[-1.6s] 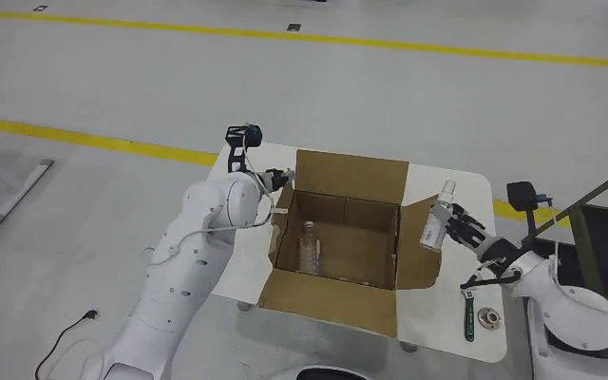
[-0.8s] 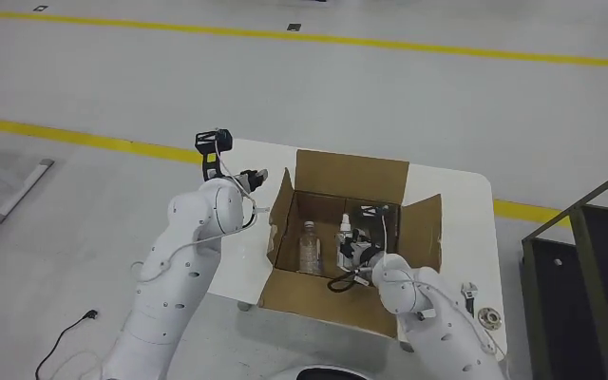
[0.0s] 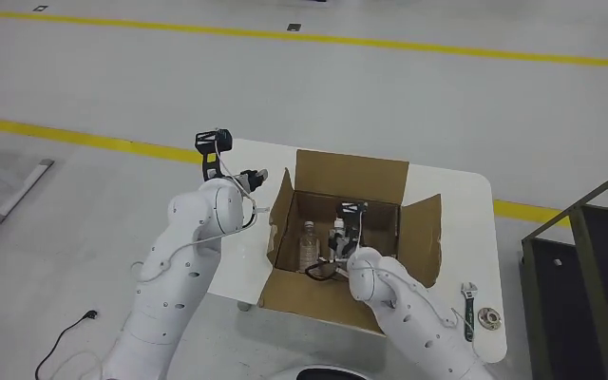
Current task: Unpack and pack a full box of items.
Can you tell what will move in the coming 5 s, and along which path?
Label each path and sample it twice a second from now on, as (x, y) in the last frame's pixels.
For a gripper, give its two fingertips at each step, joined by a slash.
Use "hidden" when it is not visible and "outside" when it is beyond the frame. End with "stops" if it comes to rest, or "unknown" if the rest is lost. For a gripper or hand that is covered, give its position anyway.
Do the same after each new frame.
white spray bottle: (337, 244) (331, 245) (324, 247) (336, 248) stops
robot's right gripper: (330, 233)/(342, 234) (323, 239)/(335, 240) (309, 237)/(338, 240) (321, 196)/(366, 199) (471, 203)/(472, 204) (507, 291)/(510, 291) (485, 307)/(486, 307) (471, 309)/(472, 310) (473, 310)/(492, 313) (465, 313)/(490, 318) (462, 312)/(485, 317)

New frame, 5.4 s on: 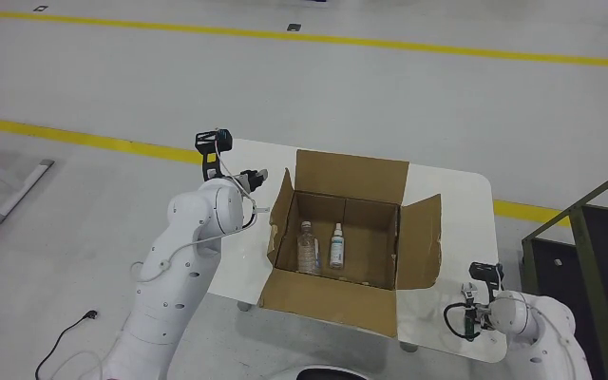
white spray bottle: (337, 247) (337, 247) (337, 247) (337, 247) (337, 247) (337, 247) (337, 247) (337, 247) (330, 247) (319, 248) (324, 248)
green-handled adjustable wrench: (469, 312) (469, 312) (472, 292) (474, 272) (499, 205) (419, 197) (353, 239) (348, 247) (343, 248) stops
robot's right gripper: (463, 314)/(486, 319) (460, 317)/(481, 321) (468, 318)/(471, 318) (467, 291)/(469, 291) (492, 212)/(493, 212) (415, 204)/(416, 205) (352, 243)/(353, 243) (355, 258)/(356, 258) (350, 259)/(352, 259) (332, 257)/(334, 257) (315, 243)/(347, 242)

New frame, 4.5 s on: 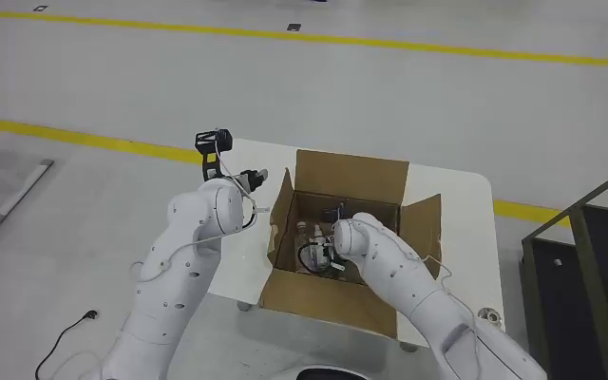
robot's right gripper: (332, 257)/(334, 257) (315, 243)/(347, 242) (368, 188)/(383, 188) (518, 229)/(522, 229) (499, 290)/(532, 289) (491, 309)/(521, 308) (495, 322)/(524, 323) (487, 316)/(515, 316) (486, 318)/(514, 318) (482, 319)/(507, 318) (483, 320)/(504, 319)

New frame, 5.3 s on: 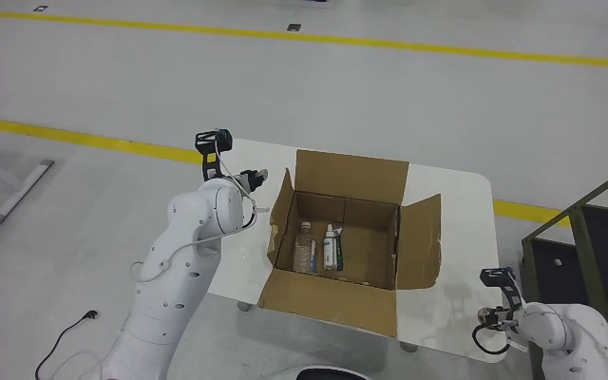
round metal flange: (489, 318) (496, 298) (464, 246) (408, 222) (359, 247) (357, 256) stops
robot's right gripper: (483, 320)/(500, 319) (490, 308)/(501, 308) (495, 220)/(506, 222) (394, 220)/(404, 219) (352, 252)/(362, 250) (355, 253)/(365, 253) (333, 239)/(377, 245) (383, 183)/(418, 188) (498, 204)/(498, 204) (432, 233)/(433, 233) (394, 237)/(394, 237)

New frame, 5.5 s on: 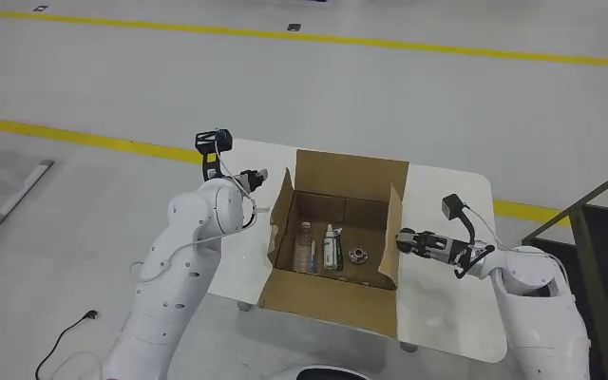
robot's left gripper: (214, 181)/(270, 172) (214, 181)/(270, 172) (221, 179)/(265, 173) (216, 181)/(269, 172) (215, 182)/(270, 175) (233, 186)/(249, 185) (263, 189)/(263, 189) (270, 196)/(270, 196) (304, 209)/(304, 209) (319, 228)/(319, 228) (315, 235)/(315, 235)
robot's right gripper: (394, 237)/(394, 237) (394, 237)/(394, 237) (394, 237)/(394, 237) (398, 225)/(403, 238) (384, 225)/(393, 232) (382, 225)/(382, 224) (383, 227)/(383, 227) (385, 225)/(385, 225) (390, 228)/(390, 228) (378, 242)/(378, 242) (377, 239)/(378, 239)

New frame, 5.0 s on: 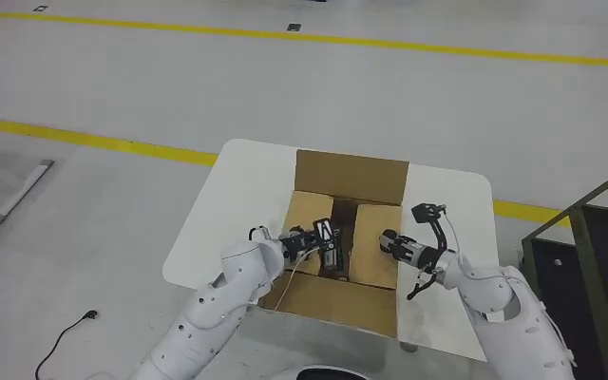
white spray bottle: (330, 248) (330, 248) (330, 248) (330, 248) (330, 248) (330, 248) (330, 248) (340, 239) (348, 232) (352, 229) (356, 226)
green-handled adjustable wrench: (338, 249) (338, 249) (338, 249) (338, 249) (338, 249) (338, 249) (339, 249) (348, 240) (356, 233) (360, 229) (364, 226)
round metal flange: (358, 256) (358, 256) (358, 256) (358, 256) (358, 256) (358, 256) (359, 256) (368, 245) (376, 236) (380, 233) (383, 229)
cardboard box: (338, 240) (338, 240) (338, 240) (338, 240) (338, 241) (338, 243) (339, 241) (352, 222) (362, 207) (366, 204) (370, 200)
robot's left gripper: (315, 235)/(315, 235) (310, 193)/(322, 227) (304, 175)/(323, 230) (307, 193)/(318, 254) (264, 241)/(265, 301) (267, 247)/(269, 305) (252, 250)/(254, 307) (281, 216)/(293, 269) (279, 181)/(303, 228) (294, 184)/(314, 233) (306, 215)/(317, 271)
robot's right gripper: (377, 239)/(378, 239) (384, 222)/(384, 222) (392, 212)/(392, 213) (388, 220)/(388, 221) (389, 222)/(389, 222) (391, 221)/(391, 221) (391, 221)/(391, 221) (390, 223)/(390, 223) (399, 213)/(399, 213) (392, 223)/(392, 223) (386, 224)/(386, 224)

